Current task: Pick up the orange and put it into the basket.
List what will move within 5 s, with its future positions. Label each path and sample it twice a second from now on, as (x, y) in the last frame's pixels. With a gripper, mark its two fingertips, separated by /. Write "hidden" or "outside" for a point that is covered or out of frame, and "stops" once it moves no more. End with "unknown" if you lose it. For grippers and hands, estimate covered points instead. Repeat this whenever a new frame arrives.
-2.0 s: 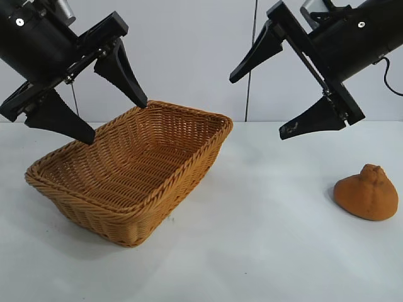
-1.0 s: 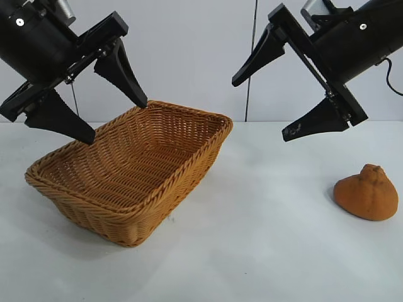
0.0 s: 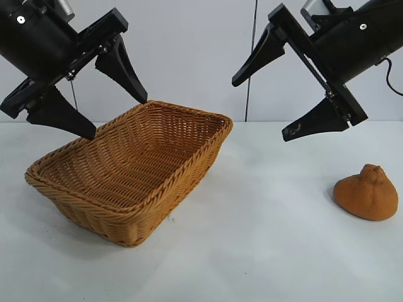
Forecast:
wicker basket: (129, 171) (129, 171) (129, 171) (129, 171) (129, 171) (129, 171) (132, 166) (153, 142) (175, 138) (177, 142) (170, 142)
left gripper: (145, 102)/(93, 137) (79, 69)/(11, 110) (63, 75)/(0, 115) (75, 121)/(10, 161) (85, 158)/(24, 202) (96, 180)/(48, 224) (94, 197)/(71, 226) (79, 158)/(70, 175) (95, 148)/(80, 150) (100, 153)/(85, 155) (94, 151)/(78, 153)

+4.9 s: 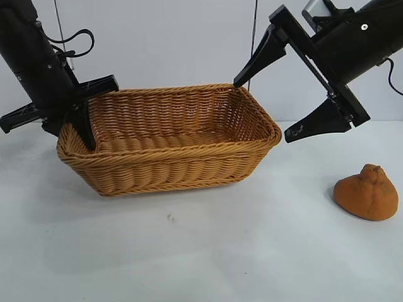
wicker basket: (169, 139) (177, 155) (182, 173) (183, 181) stops
left gripper: (93, 149)/(77, 152) (97, 159)/(80, 161) (103, 178)/(87, 180) (122, 166)/(79, 178) (95, 107)/(36, 116) (29, 73)/(0, 78) (14, 55)/(0, 61) outside outside outside outside
right gripper: (235, 86)/(286, 139) (235, 86)/(286, 139) (234, 86)/(285, 139) (234, 86)/(285, 139) (234, 86)/(285, 139) (234, 86)/(285, 139) (234, 86)/(285, 139) (235, 83)/(285, 137) (244, 67)/(297, 115) (317, 71)/(386, 87) (349, 119)/(402, 126)

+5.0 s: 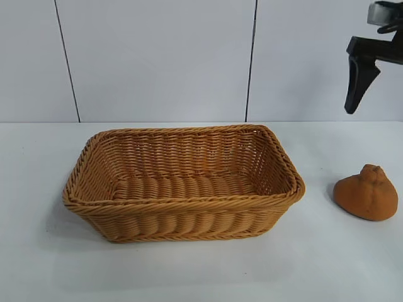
knob-topped orange: (366, 193) (365, 193) (372, 169) (363, 88) (281, 84) (213, 101) (189, 161) (193, 179) stops
right gripper: (349, 113)/(402, 120) (346, 191)/(402, 197) (372, 171)/(389, 163) (363, 92)/(382, 83) (279, 90)/(300, 78) (212, 108)/(232, 96) (189, 168)/(207, 156) (176, 143)/(225, 138) (256, 109)/(316, 105) (347, 88)/(401, 83) (384, 93)/(402, 91)

